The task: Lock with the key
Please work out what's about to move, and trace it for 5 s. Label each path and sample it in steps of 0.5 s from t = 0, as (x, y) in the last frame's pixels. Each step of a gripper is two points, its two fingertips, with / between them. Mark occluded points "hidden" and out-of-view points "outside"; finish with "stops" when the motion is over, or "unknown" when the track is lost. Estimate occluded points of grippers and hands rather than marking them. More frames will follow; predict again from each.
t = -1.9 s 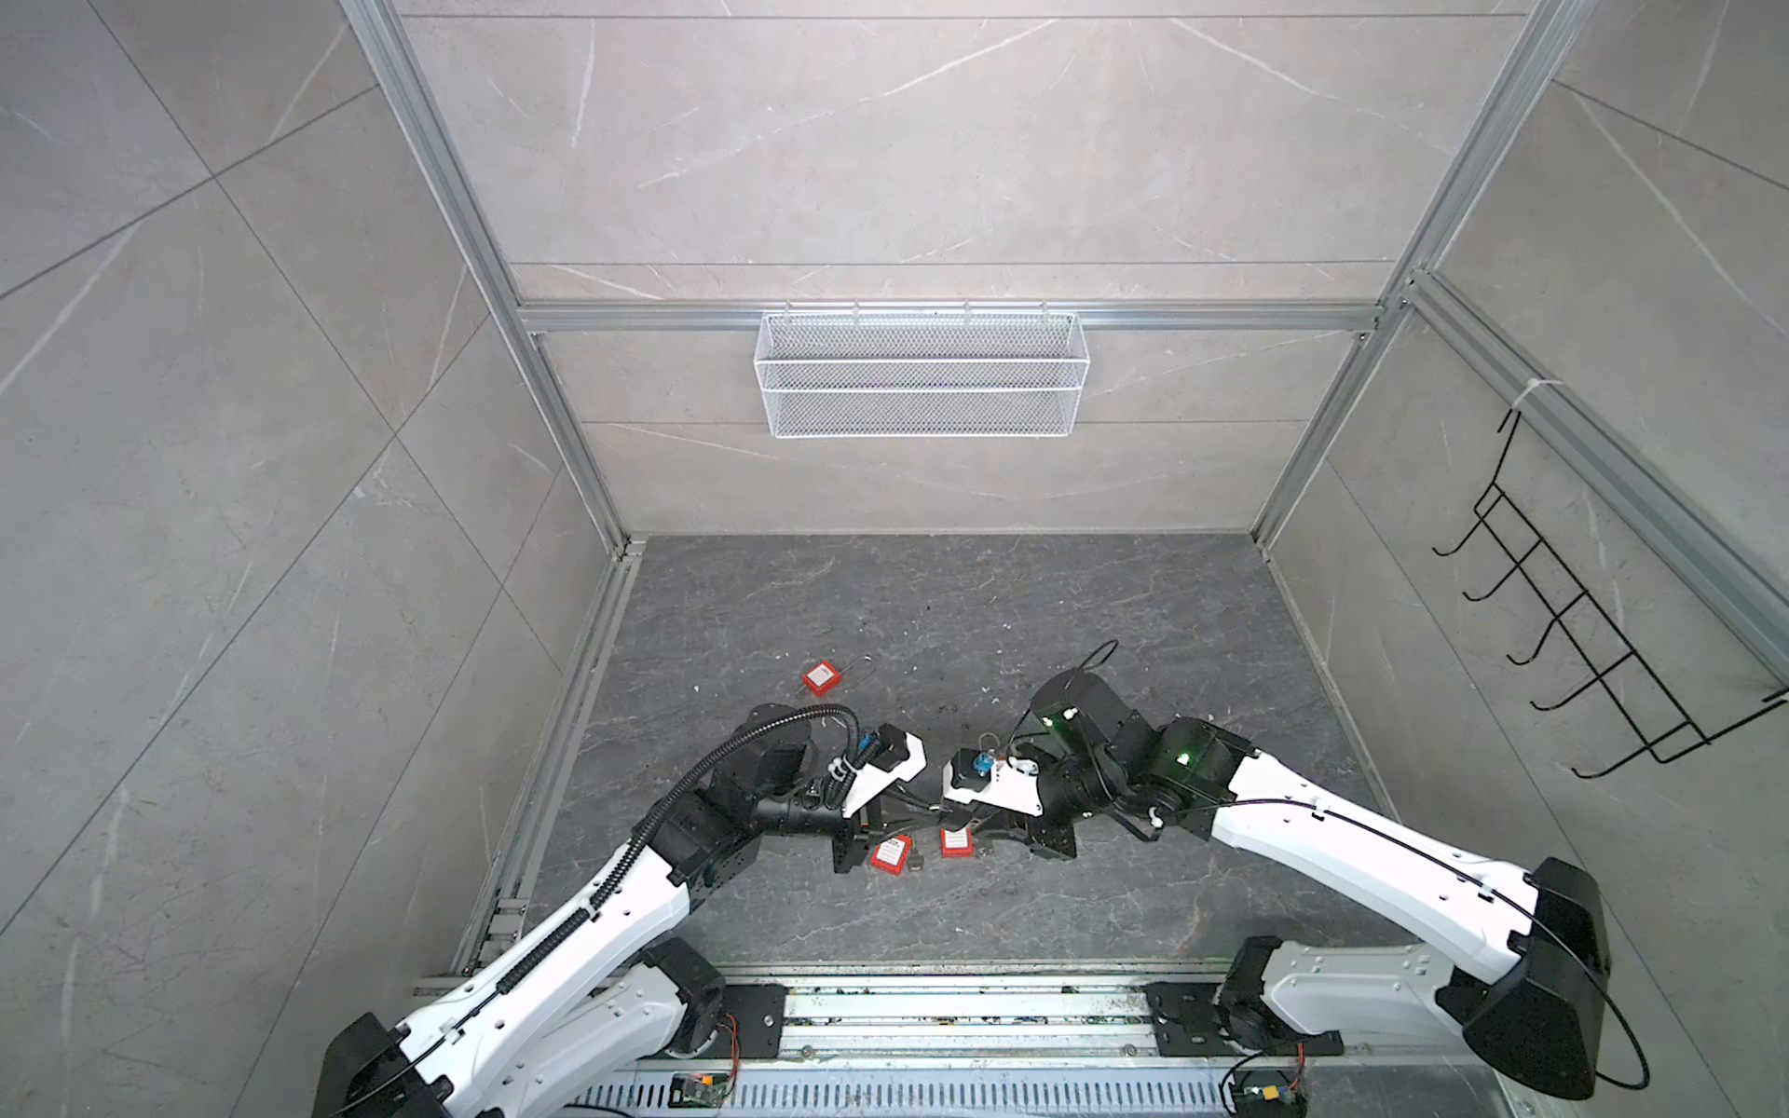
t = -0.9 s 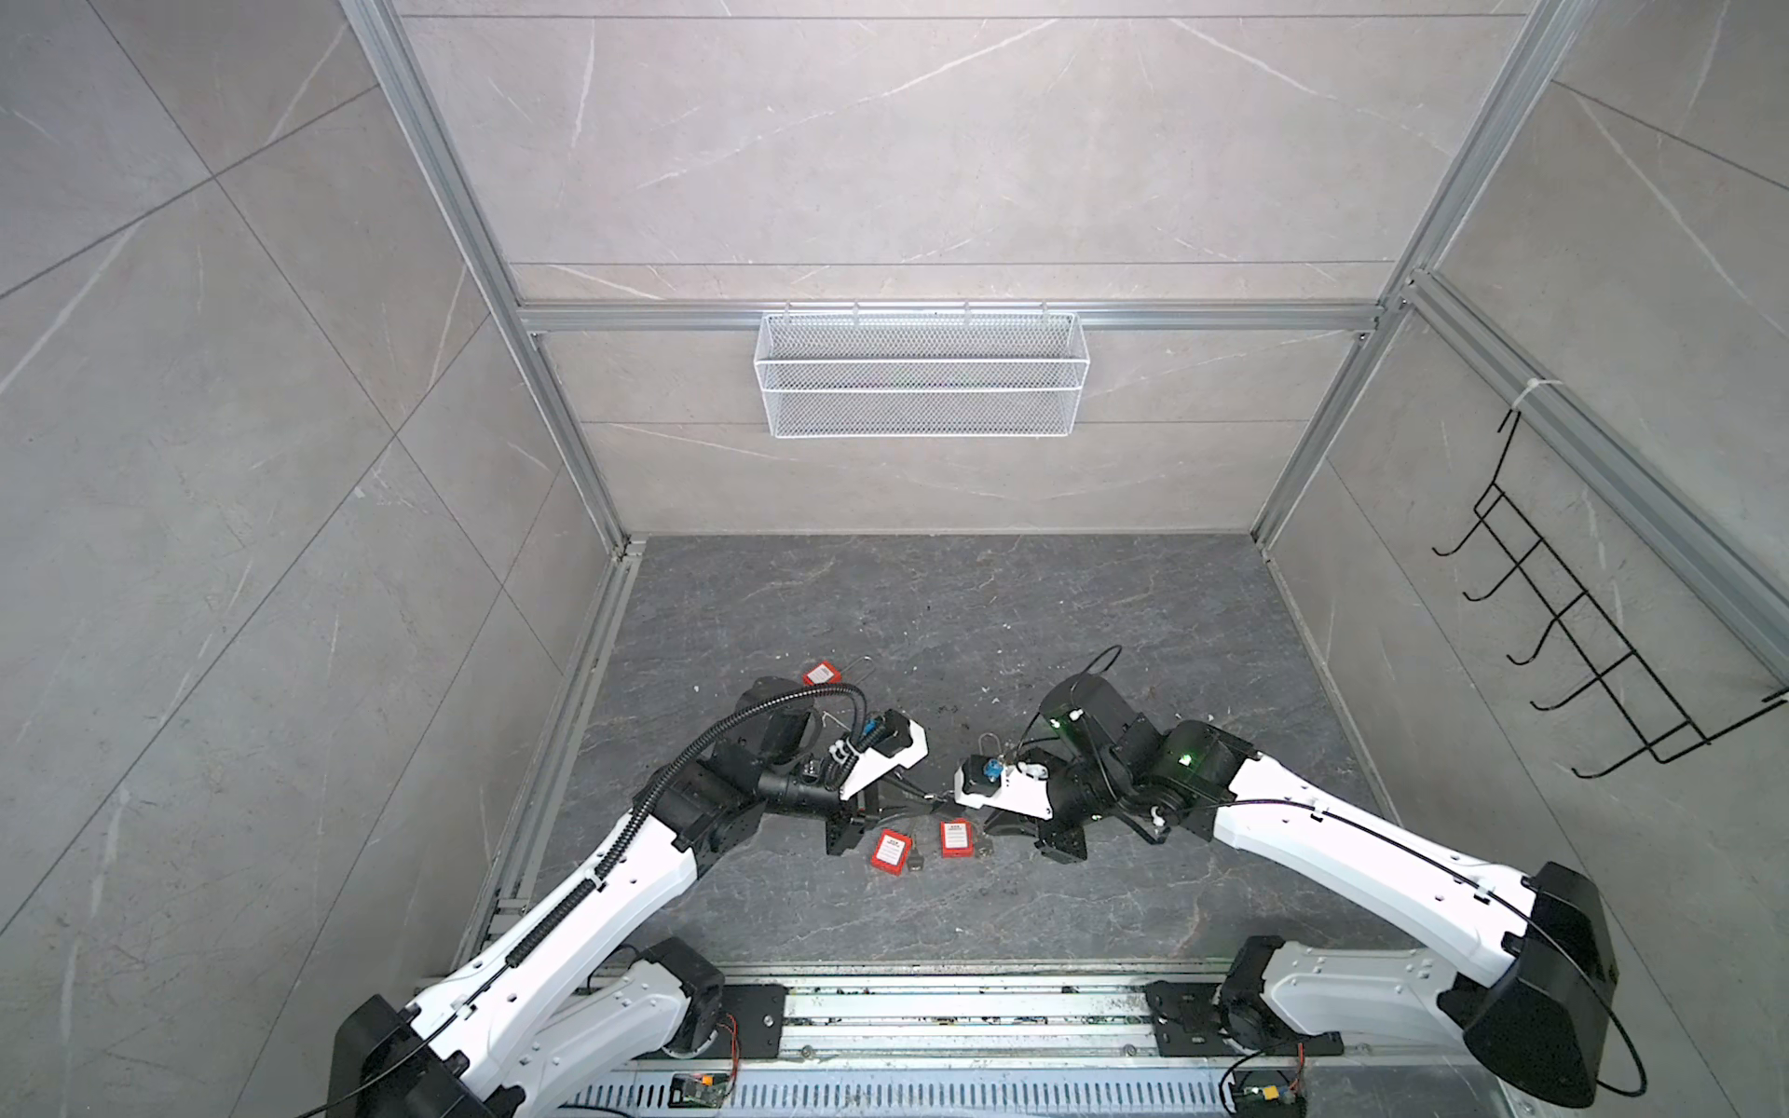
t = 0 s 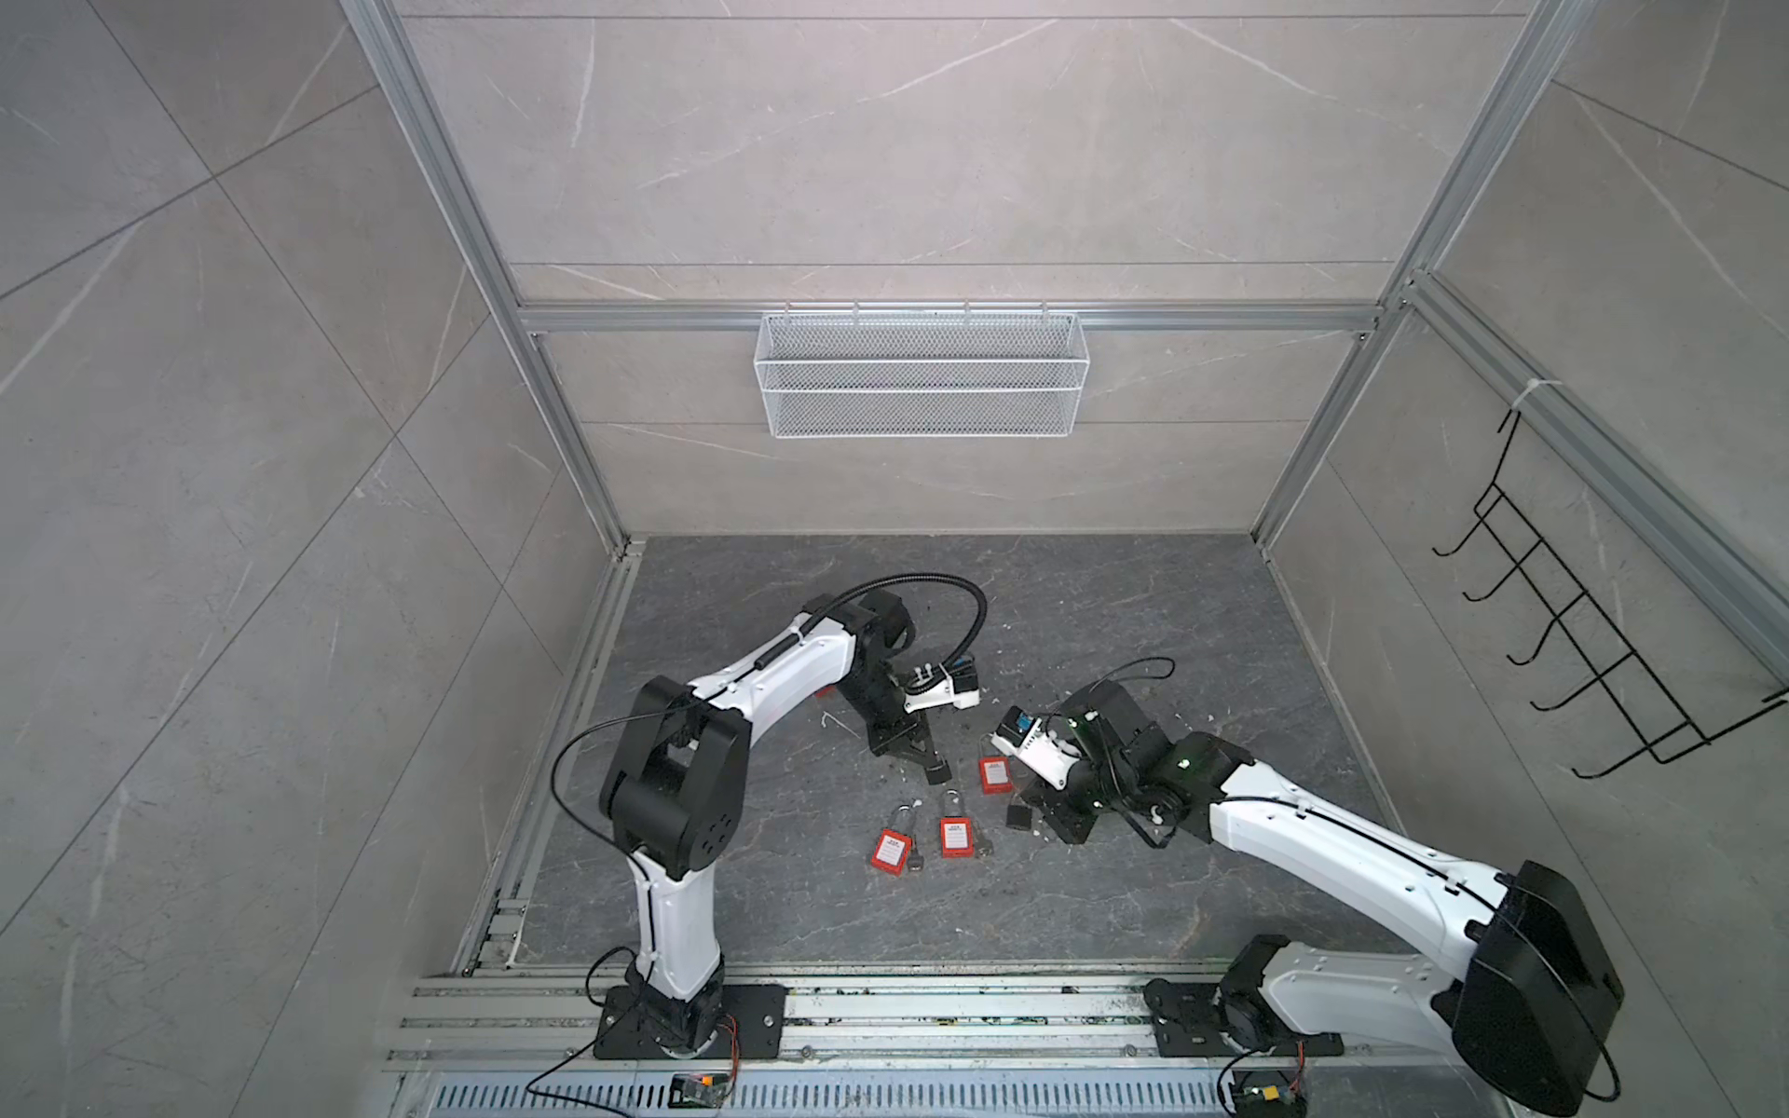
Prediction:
red padlock: (822, 676) hidden (822, 676) hidden hidden (822, 676) (823, 679) (820, 683) (811, 702) (822, 747) (847, 777)
robot's left gripper: (931, 761)/(932, 763) (928, 769)/(928, 771) (922, 738)/(931, 759) (870, 664)/(891, 685) (826, 721)/(862, 737) (796, 714)/(842, 722) (776, 669)/(825, 672) (804, 660)/(843, 672) (810, 679)/(834, 684) (805, 749)/(830, 744) (830, 777)/(859, 760)
robot's right gripper: (1025, 797)/(1026, 797) (1017, 798)/(1018, 798) (996, 781)/(997, 781) (965, 763)/(965, 763) (965, 776)/(966, 776) (956, 752)/(976, 748) (908, 697)/(933, 697) (949, 732)/(977, 733) (953, 739)/(979, 740) (960, 747)/(985, 748) (958, 761)/(983, 761)

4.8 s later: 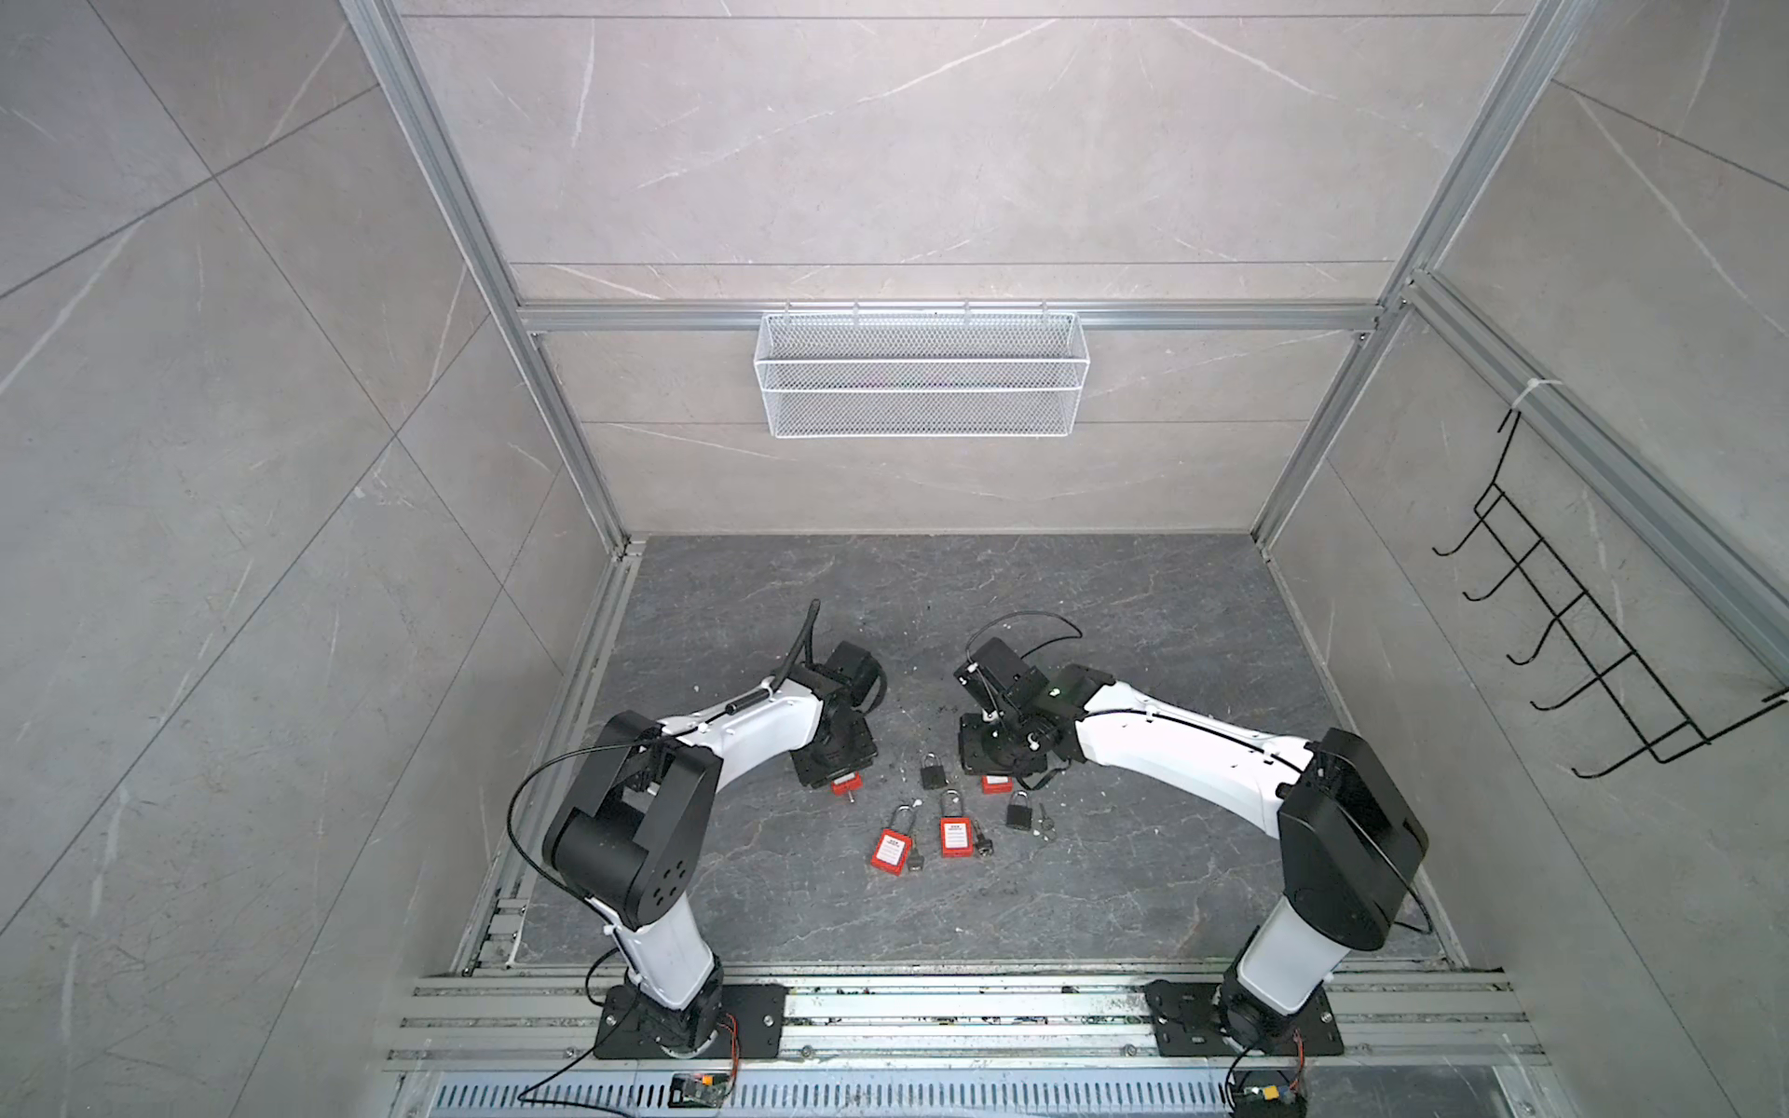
red padlock: (844, 777) (850, 777) (850, 778) (854, 780) (859, 780) (883, 773) (912, 771) (920, 785) (928, 793) stops
robot's left gripper: (827, 773)/(851, 762) (805, 745)/(843, 718) (699, 746)/(738, 716) (710, 760)/(749, 731) (711, 764)/(750, 736) (729, 737)/(768, 717) (809, 718)/(833, 729) (873, 755)/(886, 786) (890, 782)/(890, 784) (898, 785)/(899, 787) (904, 795)/(904, 797)
robot's right gripper: (963, 758)/(988, 759) (945, 766)/(972, 764) (846, 773)/(873, 761) (834, 779)/(863, 762) (842, 787)/(869, 771) (860, 776)/(880, 758) (938, 800)/(942, 769) (938, 807)/(939, 774) (941, 811)/(941, 778) (951, 817)/(949, 761) (970, 818)/(966, 773)

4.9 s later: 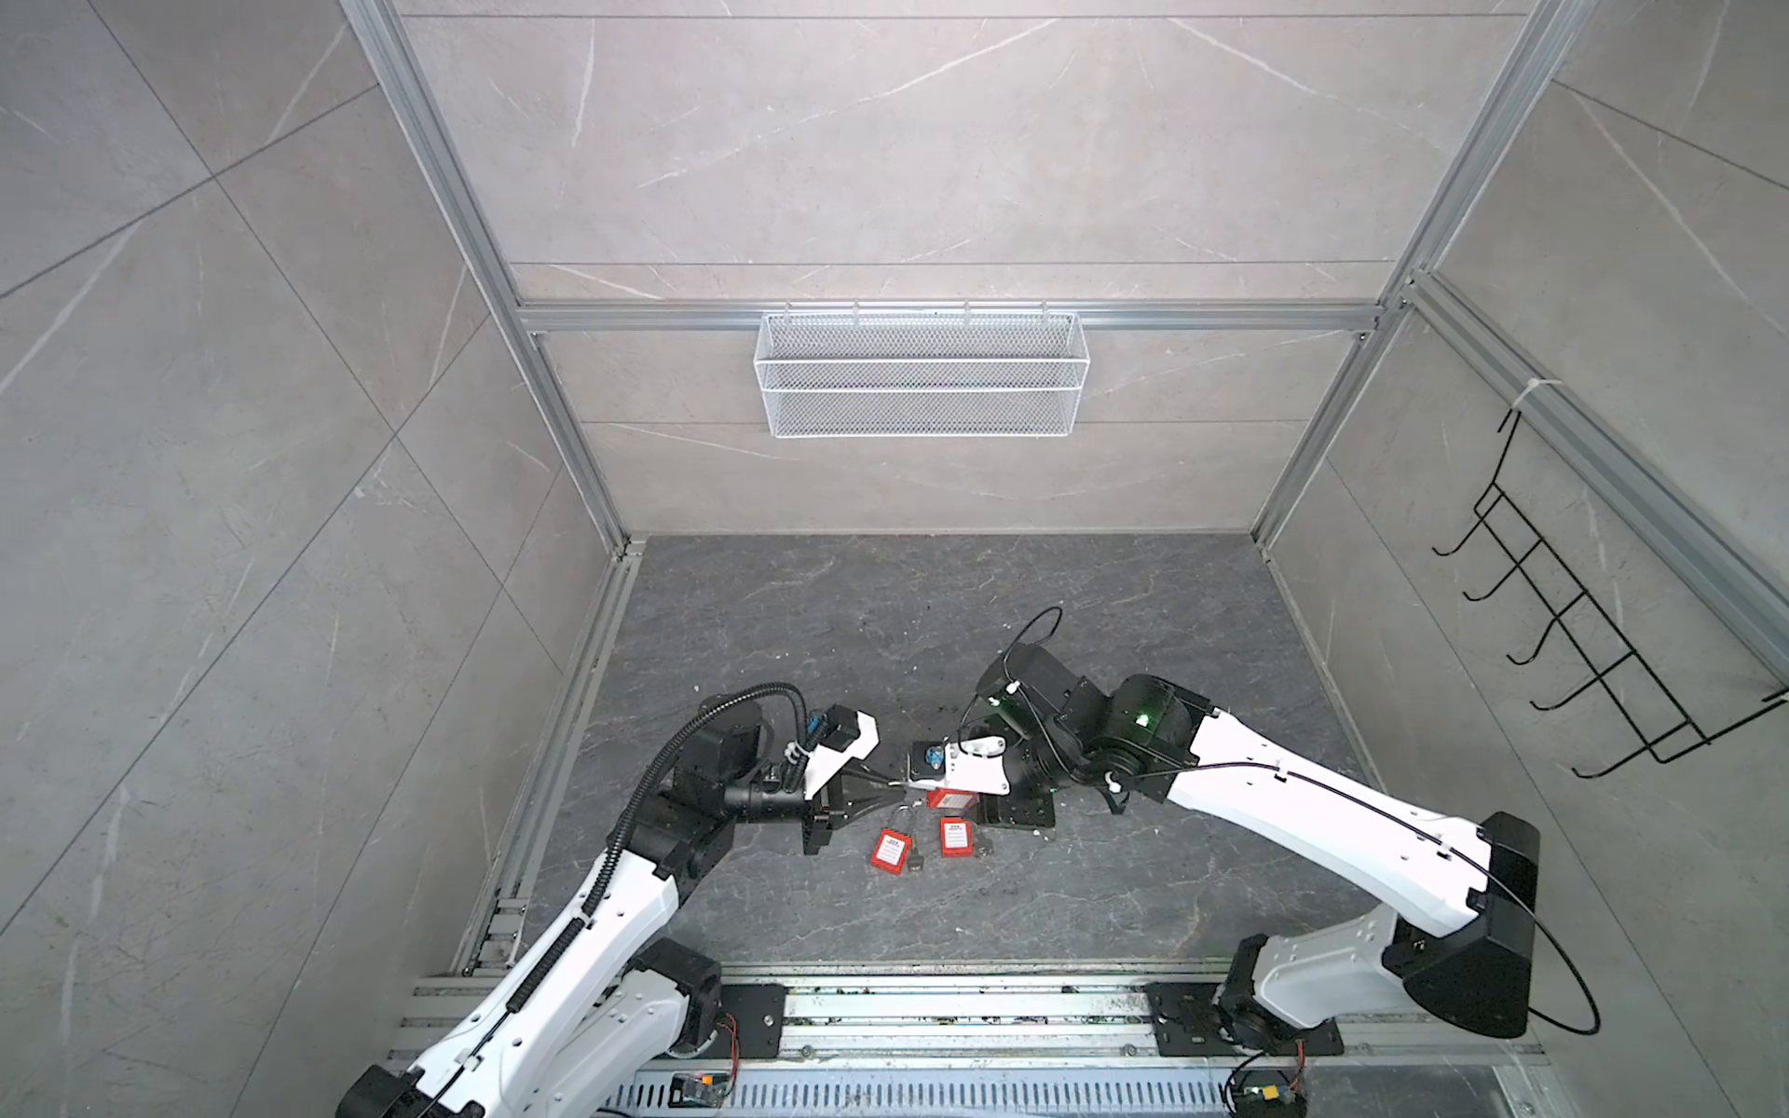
robot's left gripper: (903, 791)/(903, 793) (908, 802)/(909, 804) (919, 811)/(919, 813) (926, 805)/(926, 807) (935, 798)/(936, 800) stops
robot's right gripper: (967, 817)/(964, 770) (970, 813)/(968, 797) (971, 825)/(968, 808) (967, 818)/(965, 801) (973, 812)/(971, 796) (979, 815)/(978, 799) (969, 819)/(966, 779) (1017, 810)/(1016, 765) (1018, 824)/(1016, 788) (1005, 799)/(1008, 766) (1022, 829)/(1020, 793)

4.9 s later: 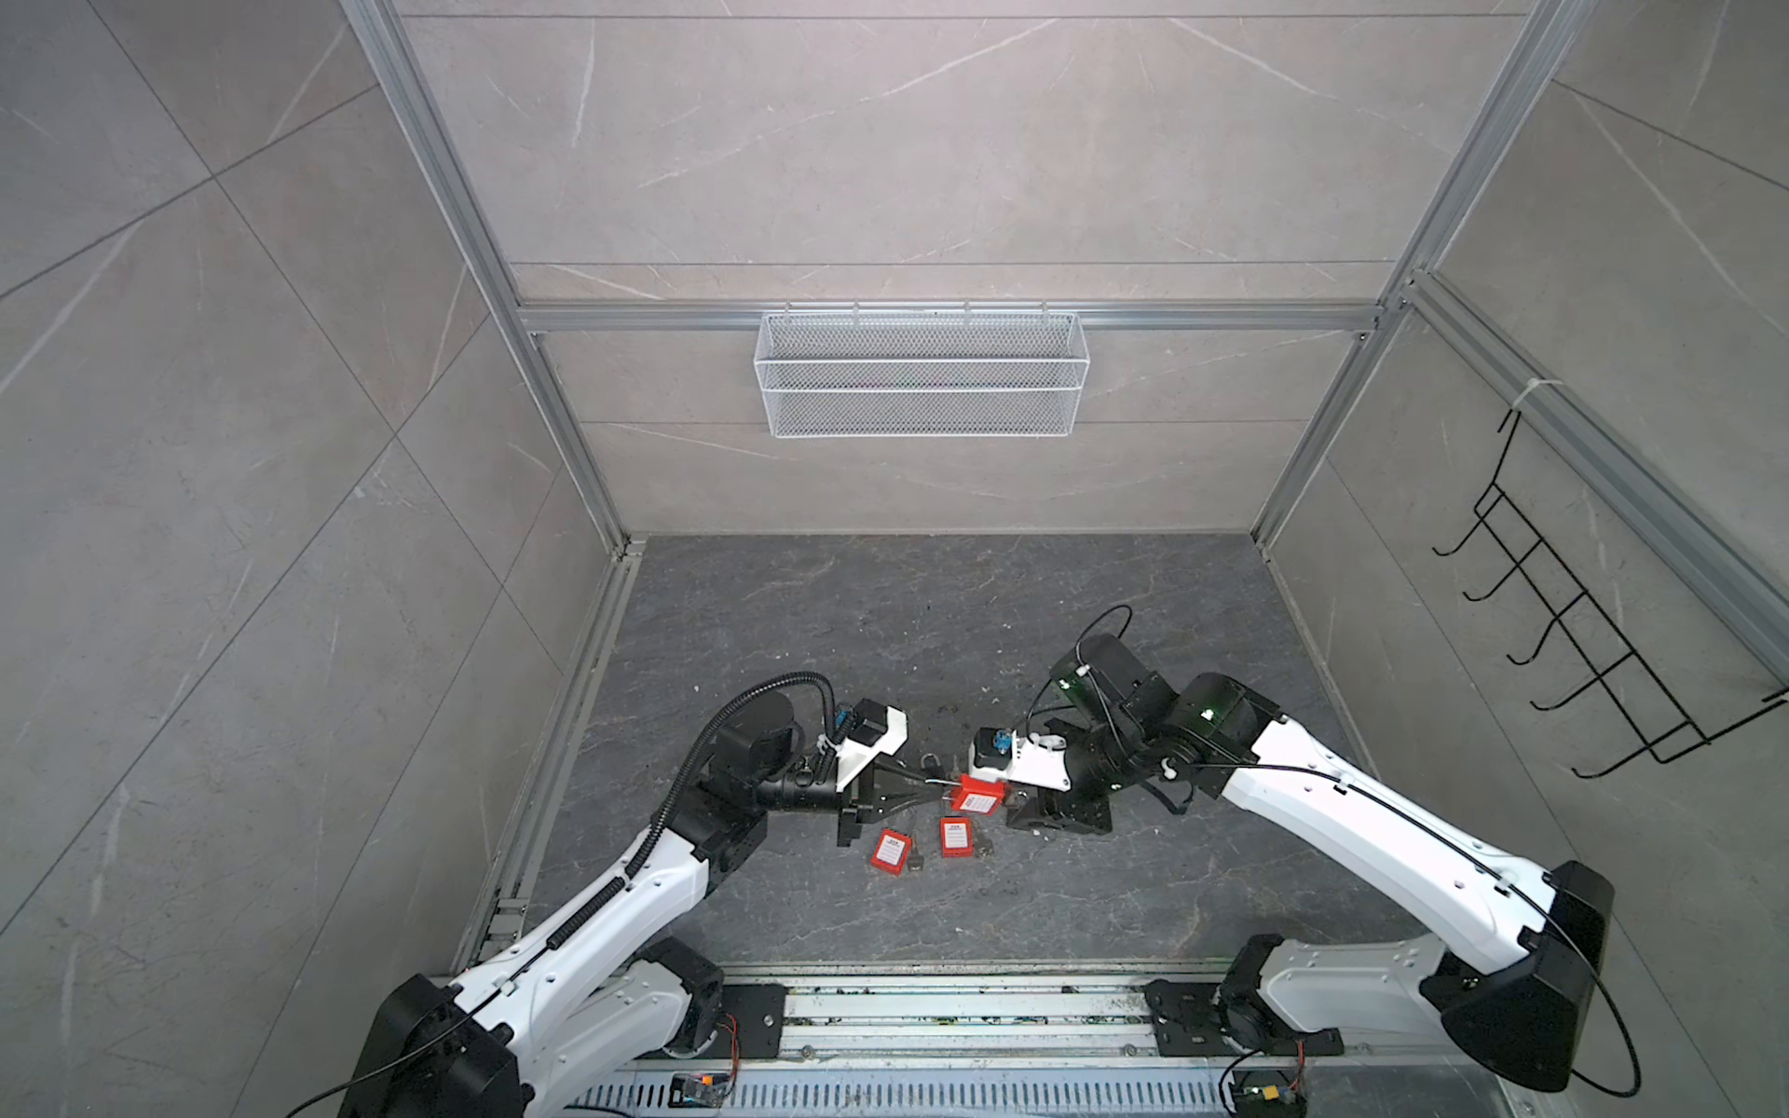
red padlock: (973, 794) (975, 803) (978, 805) (978, 803) (978, 805) (976, 809) (971, 808) (926, 762) (879, 775) (864, 790) (867, 786)
robot's left gripper: (941, 789)/(941, 791) (945, 805)/(945, 807) (946, 800)/(946, 802) (946, 797)/(946, 799) (946, 799)/(946, 801) (945, 800)/(945, 802) (934, 802)/(934, 804) (896, 759)/(896, 761) (860, 758)/(860, 760) stops
robot's right gripper: (1016, 824)/(1014, 787) (1016, 839)/(1012, 808) (1009, 829)/(1009, 808) (1021, 831)/(1019, 799) (1020, 825)/(1018, 804) (1014, 818)/(1014, 816) (1016, 823)/(1016, 821) (1039, 828)/(1039, 826) (1010, 782)/(1010, 780) (1001, 773)/(1002, 772) (969, 803)/(971, 803)

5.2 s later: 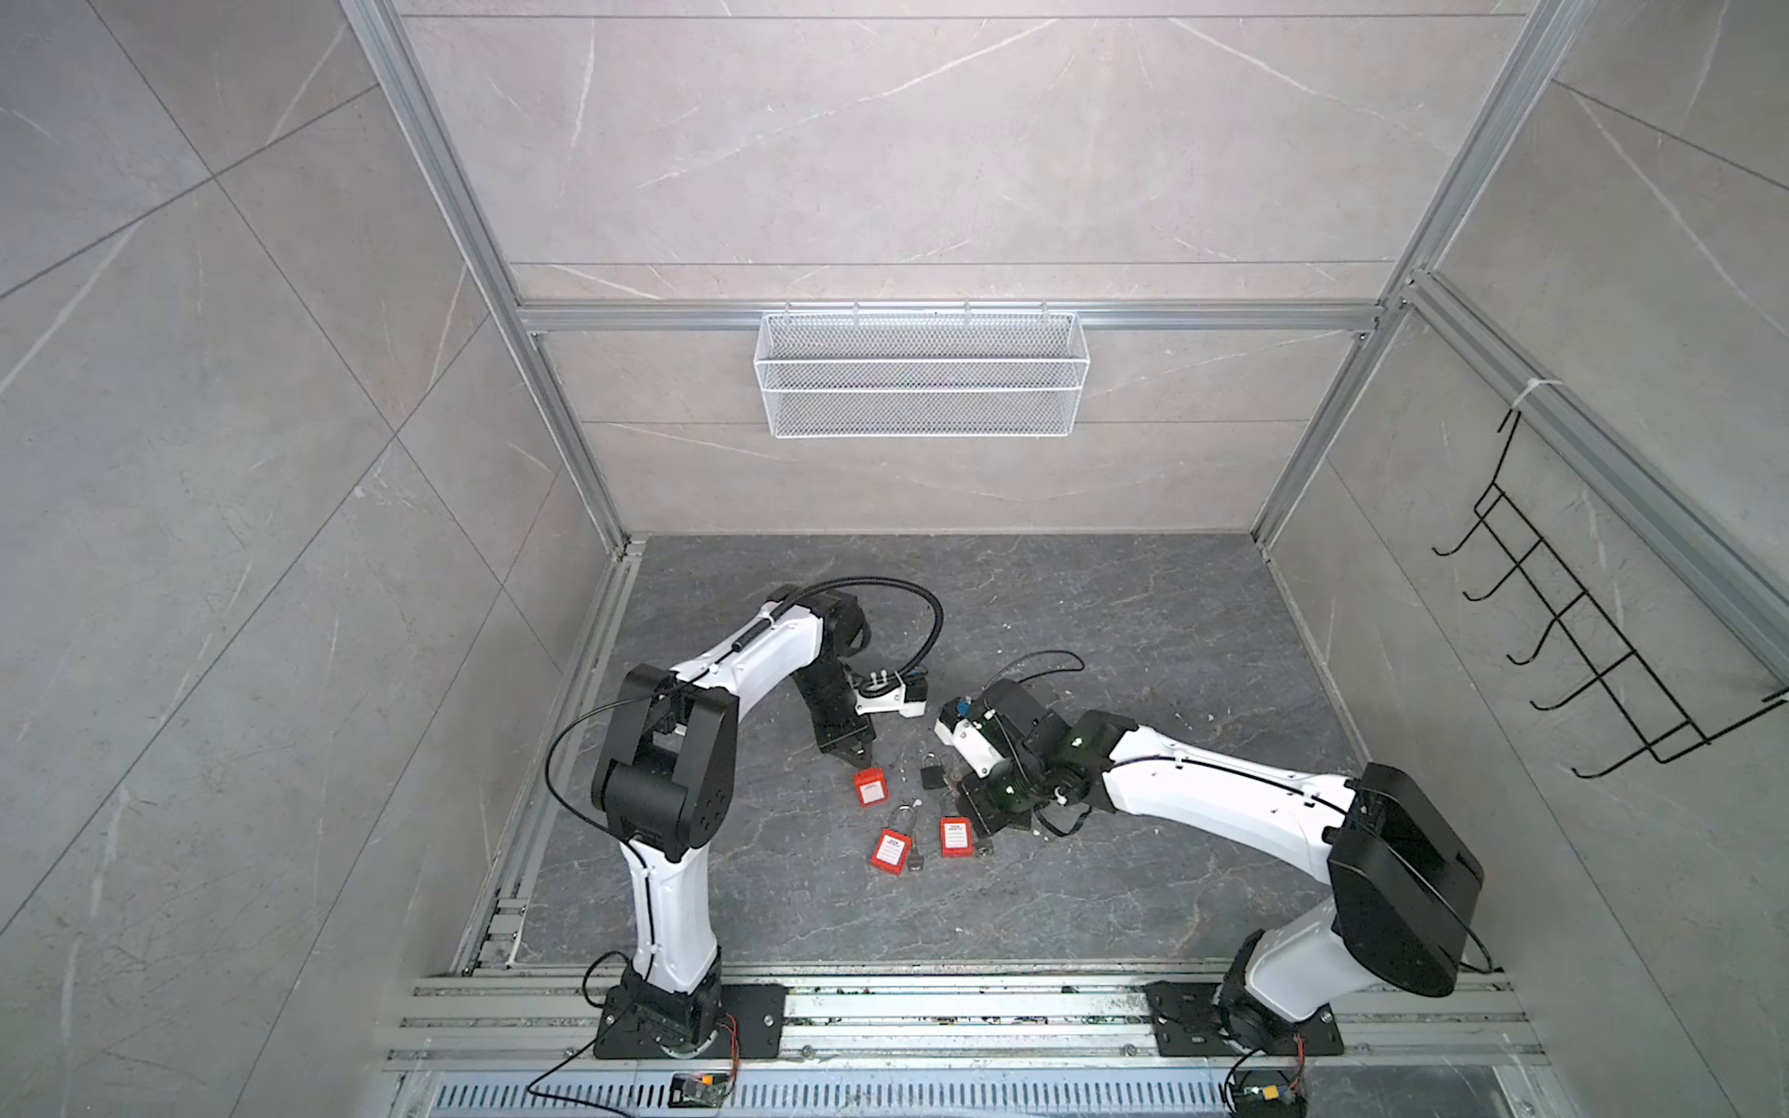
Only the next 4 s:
robot's left gripper: (865, 765)/(866, 766) (867, 743)/(871, 754) (856, 697)/(865, 711) (791, 686)/(809, 695) (790, 711)/(808, 719) (765, 706)/(796, 715) (703, 734)/(753, 733) (684, 701)/(745, 697) (677, 699)/(743, 693)
robot's right gripper: (962, 809)/(963, 808) (950, 794)/(951, 794) (926, 783)/(927, 782) (898, 777)/(898, 777) (889, 767)/(901, 766) (918, 711)/(954, 703) (1155, 686)/(1228, 695) (1139, 692)/(1206, 698) (1134, 686)/(1200, 690)

